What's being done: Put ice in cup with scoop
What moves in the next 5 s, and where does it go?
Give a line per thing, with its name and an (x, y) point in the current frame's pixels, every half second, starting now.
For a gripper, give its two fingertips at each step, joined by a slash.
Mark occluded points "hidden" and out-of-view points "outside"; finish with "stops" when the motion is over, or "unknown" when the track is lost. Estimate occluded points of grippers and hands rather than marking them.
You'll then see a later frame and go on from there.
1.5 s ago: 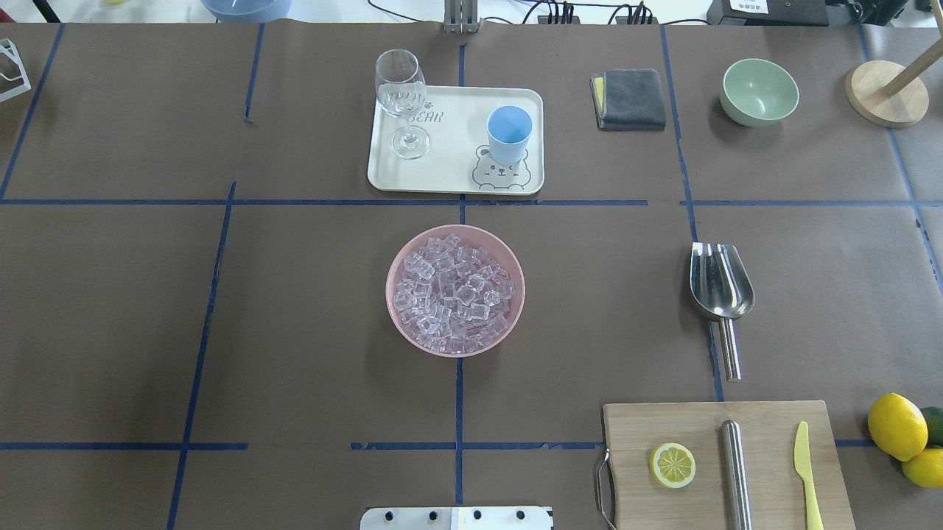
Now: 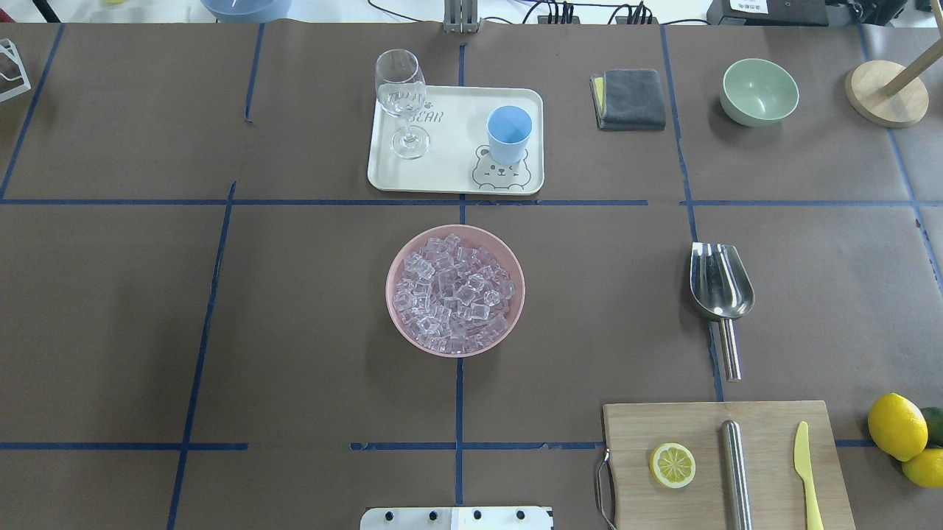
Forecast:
robot's left gripper: outside (26, 135)/(48, 180) (158, 166)/(168, 214) (289, 210)/(296, 261) (357, 254)/(360, 307) (383, 266)/(383, 319) stops
robot's right gripper: outside outside outside outside outside (900, 193)/outside (831, 206)/(886, 203) (740, 249)/(796, 251) (712, 324)/(768, 327) (703, 357)/(751, 358) (706, 366)/(744, 367)

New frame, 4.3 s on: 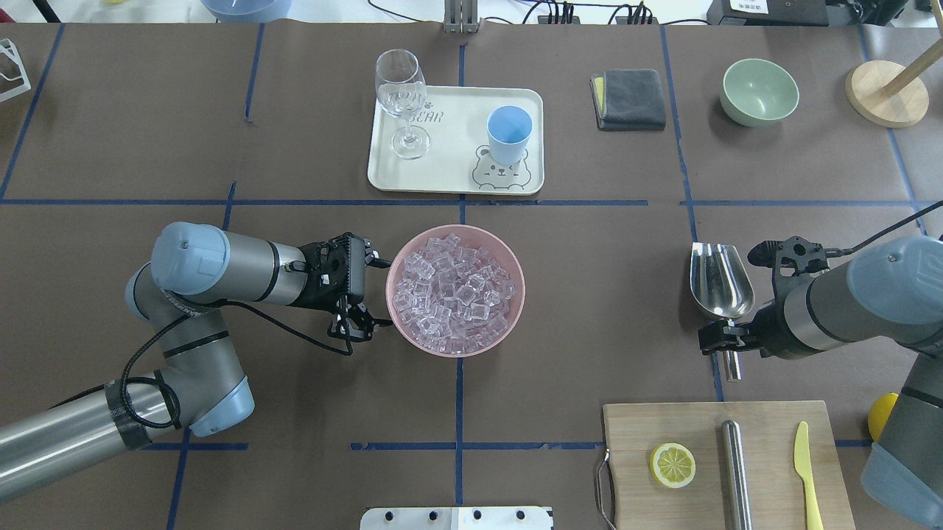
metal ice scoop: (722, 296) (722, 296) (722, 296) (719, 295) (716, 286) (698, 274) (633, 271) (570, 280) (542, 300) (523, 314) (517, 318)
robot's right gripper: (704, 347)/(757, 349) (706, 363)/(745, 364) (708, 369)/(742, 370) (718, 373)/(732, 373) (724, 367)/(738, 367) (719, 359)/(733, 355) (693, 348)/(704, 339) (638, 358)/(650, 345) (606, 355)/(617, 341) (622, 367)/(632, 352) (604, 369)/(614, 354)

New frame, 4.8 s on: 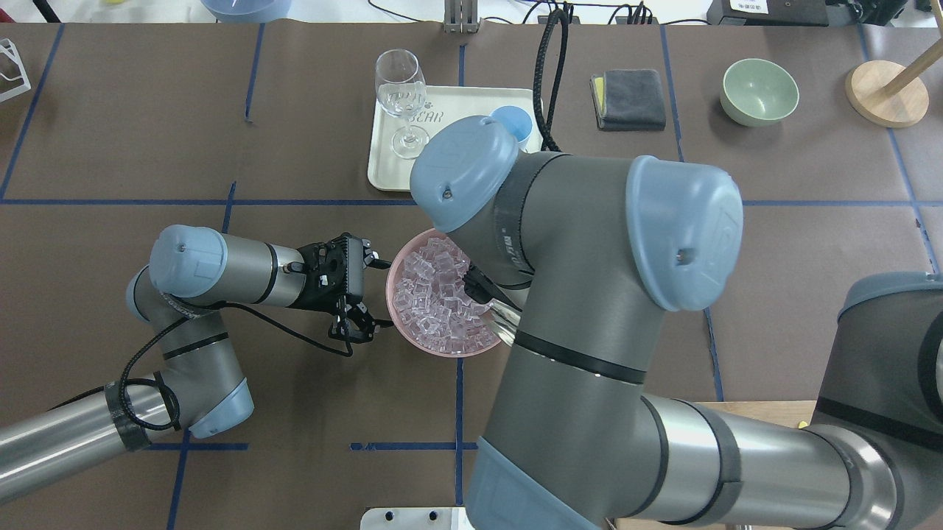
metal ice scoop: (516, 319) (520, 316) (523, 313) (504, 310) (486, 307) (471, 302) (466, 300) (471, 305) (474, 308) (478, 310) (484, 304)
robot's right gripper: (617, 373)/(627, 357) (594, 364)/(604, 349) (608, 368)/(617, 352) (595, 380)/(603, 364) (571, 370)/(580, 355) (558, 361)/(565, 347) (557, 358)/(564, 345) (573, 360)/(580, 348) (568, 360)/(575, 347) (567, 364)/(574, 352) (559, 363)/(566, 350)

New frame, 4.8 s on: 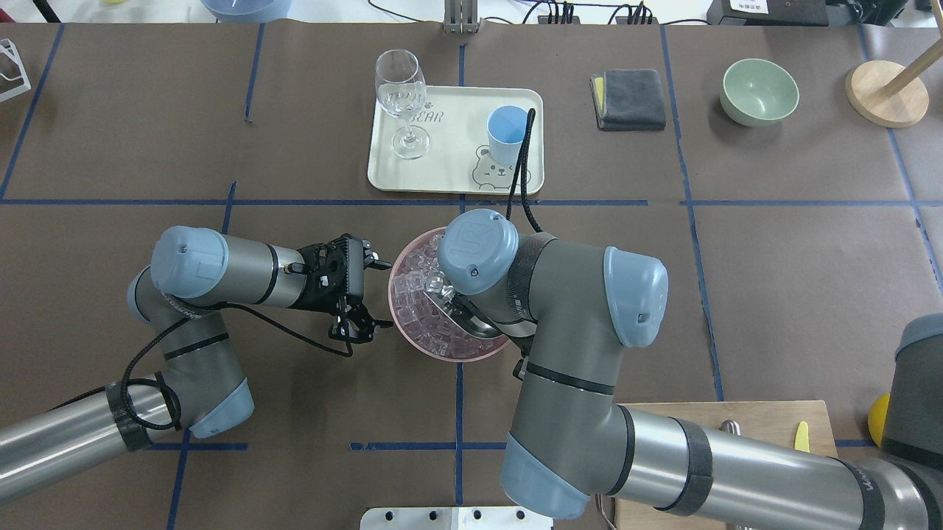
metal ice scoop: (482, 311) (488, 292) (503, 252) (513, 191) (519, 151) (534, 126) (548, 122) (562, 124) (572, 124) (572, 118) (569, 115)
robot's right gripper: (563, 364)/(570, 352) (569, 358)/(577, 346) (593, 339)/(602, 327) (591, 283)/(602, 273) (574, 214)/(587, 205) (602, 190)/(614, 181) (632, 185)/(642, 174) (654, 175)/(663, 163) (662, 165)/(670, 152) (668, 154)/(675, 140) (662, 147)/(669, 133)

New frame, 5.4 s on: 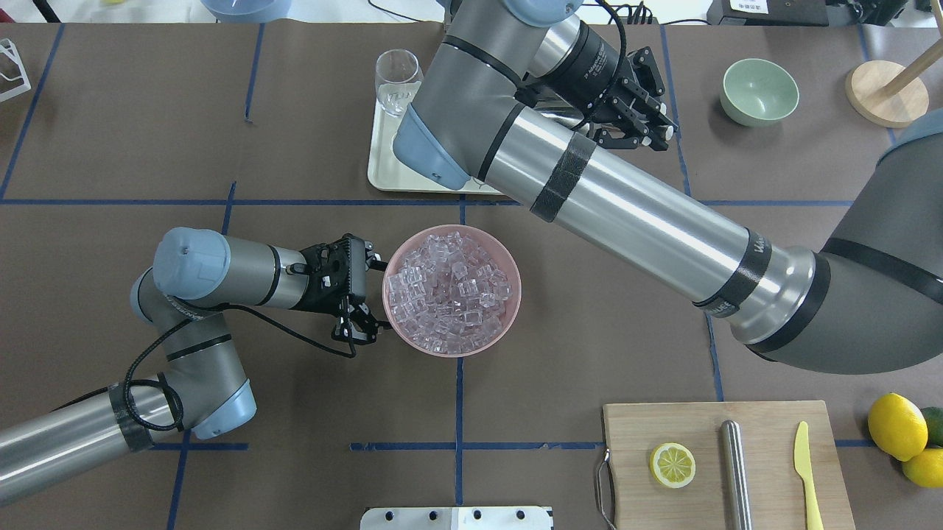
metal ice scoop: (569, 115) (570, 116) (572, 116) (613, 118) (662, 131) (695, 163) (727, 195) (753, 223) (757, 258) (737, 283) (733, 291)
robot's right gripper: (664, 148)/(671, 134) (666, 150)/(673, 136) (665, 150)/(672, 136) (686, 162)/(694, 149) (732, 186)/(741, 174) (759, 229)/(771, 220) (762, 288)/(778, 285) (758, 318)/(775, 319) (758, 350)/(774, 351) (743, 374)/(758, 374) (739, 377)/(753, 377)

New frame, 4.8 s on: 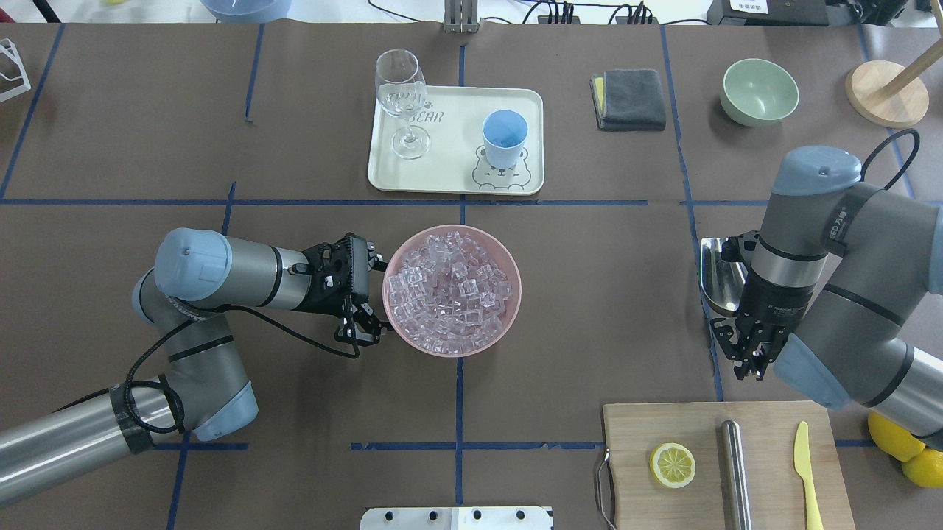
robot's left gripper: (393, 270)/(396, 323) (393, 270)/(396, 323) (393, 270)/(396, 323) (393, 269)/(395, 322) (376, 252)/(380, 304) (317, 219)/(322, 270) (230, 159)/(241, 209) (116, 102)/(132, 154) outside outside outside
robot's right gripper: (738, 376)/(752, 376) (740, 378)/(755, 379) (724, 374)/(763, 374) (729, 321)/(792, 321) (808, 222)/(874, 214) (915, 175)/outside outside outside outside stops

